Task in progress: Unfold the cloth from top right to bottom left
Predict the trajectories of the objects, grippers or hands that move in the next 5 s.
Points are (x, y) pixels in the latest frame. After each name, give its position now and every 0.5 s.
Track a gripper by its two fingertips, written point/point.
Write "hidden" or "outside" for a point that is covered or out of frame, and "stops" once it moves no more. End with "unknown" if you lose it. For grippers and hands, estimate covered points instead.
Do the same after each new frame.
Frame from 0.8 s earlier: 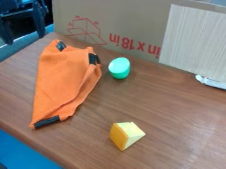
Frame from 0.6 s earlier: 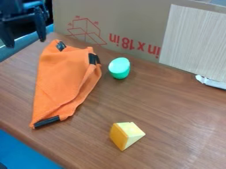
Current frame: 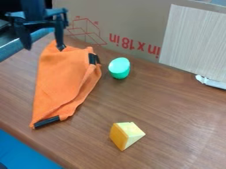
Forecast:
orange cloth: (64, 81) (64, 81) (64, 81) (64, 81) (64, 81) (65, 81) (66, 80) (66, 79) (62, 78) (54, 72) (46, 75)
black robot gripper: (29, 49)/(60, 48) (51, 57)/(80, 58) (65, 60)/(92, 63) (74, 61)/(98, 64) (76, 62)/(99, 65) (80, 64)/(96, 66) (79, 61)/(88, 61) (65, 52)/(73, 50) (39, 46)/(47, 45) (8, 43)/(15, 42) outside

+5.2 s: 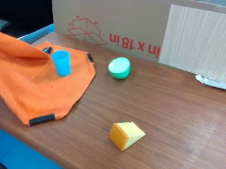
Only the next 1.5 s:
orange cloth: (43, 78) (38, 81) (36, 82) (36, 82)
blue plastic cup: (61, 63) (53, 63) (51, 63) (51, 63)

